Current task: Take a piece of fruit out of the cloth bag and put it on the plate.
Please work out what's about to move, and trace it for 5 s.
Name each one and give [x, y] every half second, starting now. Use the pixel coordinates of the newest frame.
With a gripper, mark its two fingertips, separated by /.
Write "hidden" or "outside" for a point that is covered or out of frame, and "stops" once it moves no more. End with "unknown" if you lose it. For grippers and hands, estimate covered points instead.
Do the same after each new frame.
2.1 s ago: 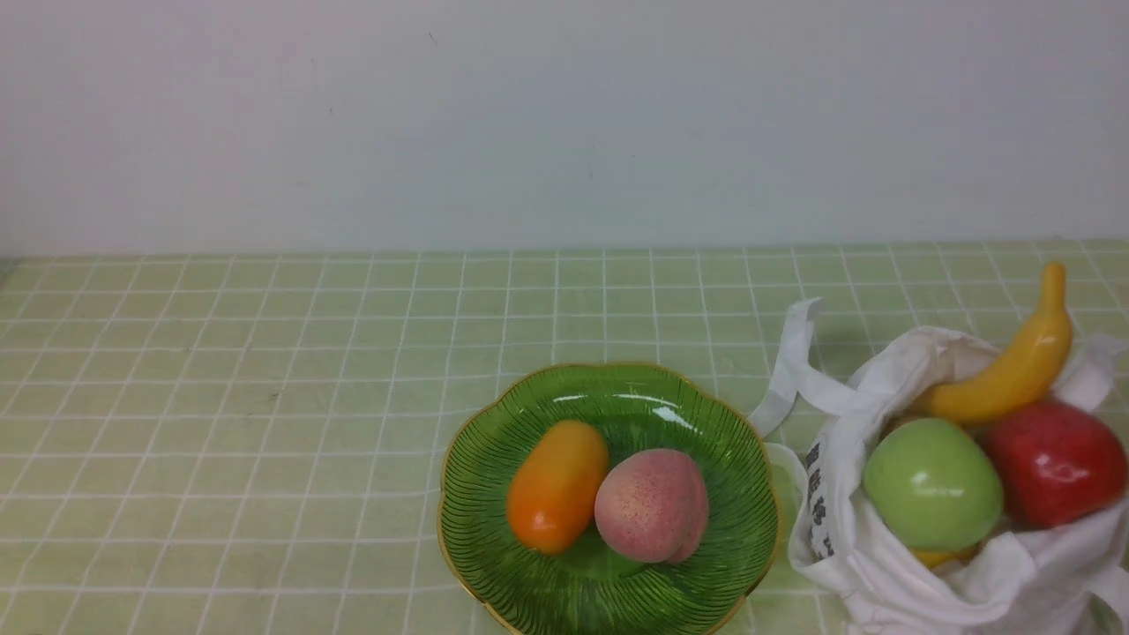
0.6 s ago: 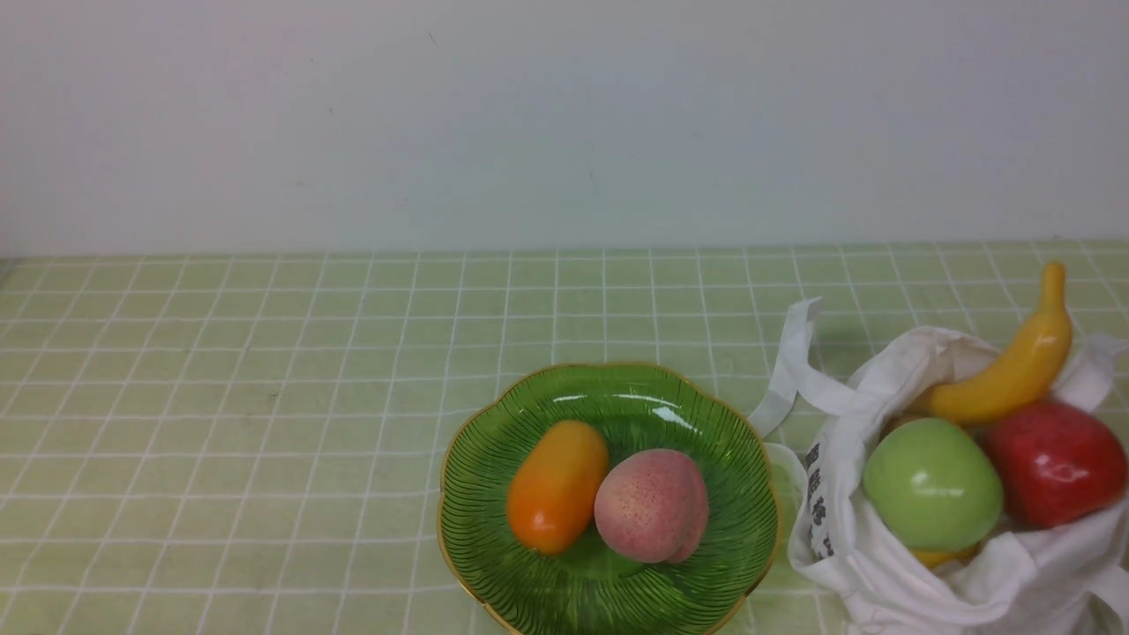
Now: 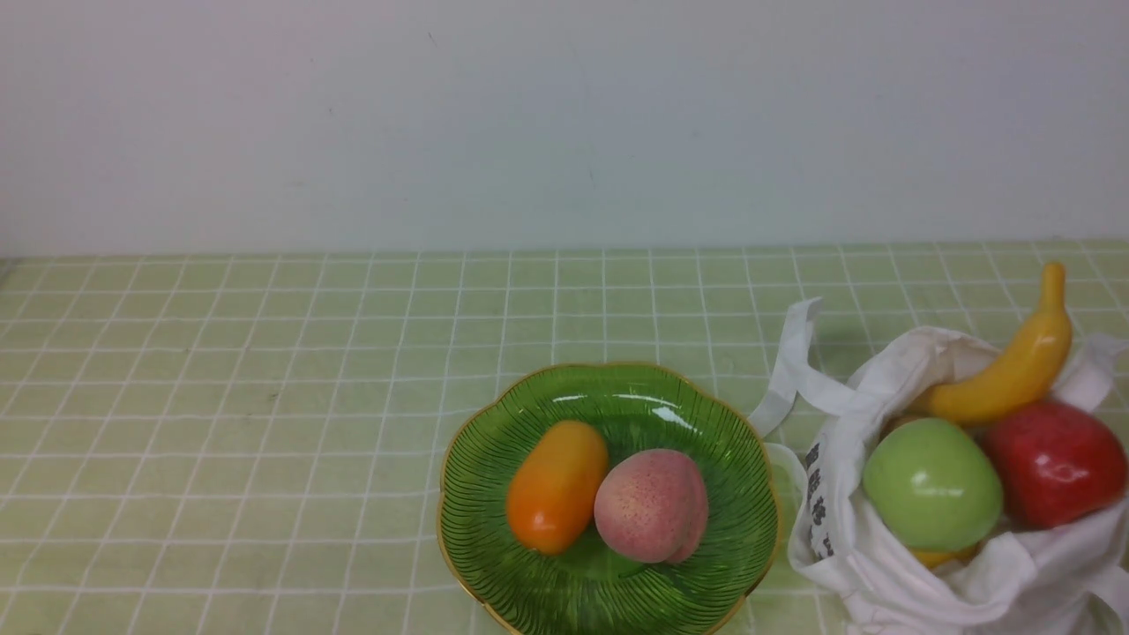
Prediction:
green apple: [933, 483] [933, 483] [933, 483] [933, 483] [933, 483] [936, 483] [940, 483] [972, 459] [765, 407] [628, 497] [632, 558]
pink peach: [651, 506] [651, 506] [651, 506] [651, 506] [651, 506] [651, 506] [651, 506] [651, 506] [651, 506] [677, 488] [686, 443]
robot's right gripper: outside outside outside [983, 483]/[991, 481] [924, 496]/[970, 473] [904, 505]/[994, 462] [898, 505]/[983, 462] [927, 476]/[1015, 436] [778, 399]/[860, 365] [586, 495]/[652, 464] [597, 539]/[670, 486]

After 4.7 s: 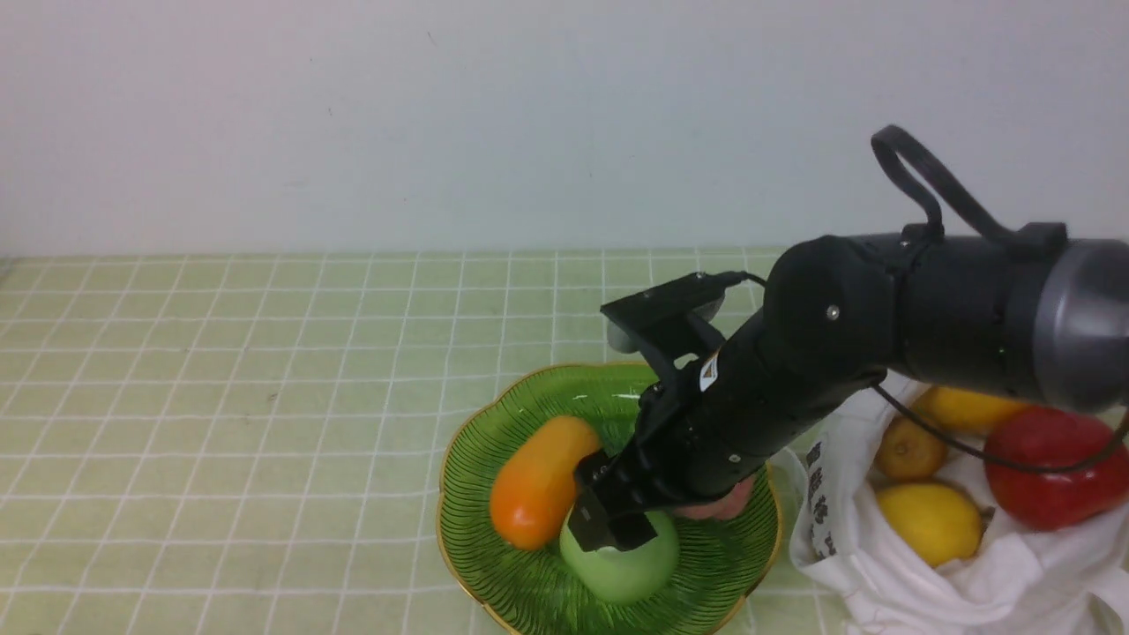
green apple: [619, 545] [640, 566] [624, 566] [608, 566] [601, 567] stops
pink peach: [702, 469] [676, 425] stops
robot's right gripper: [585, 531]/[658, 486] [619, 522]/[686, 461] [694, 358]/[706, 349] outside outside outside outside outside outside stops

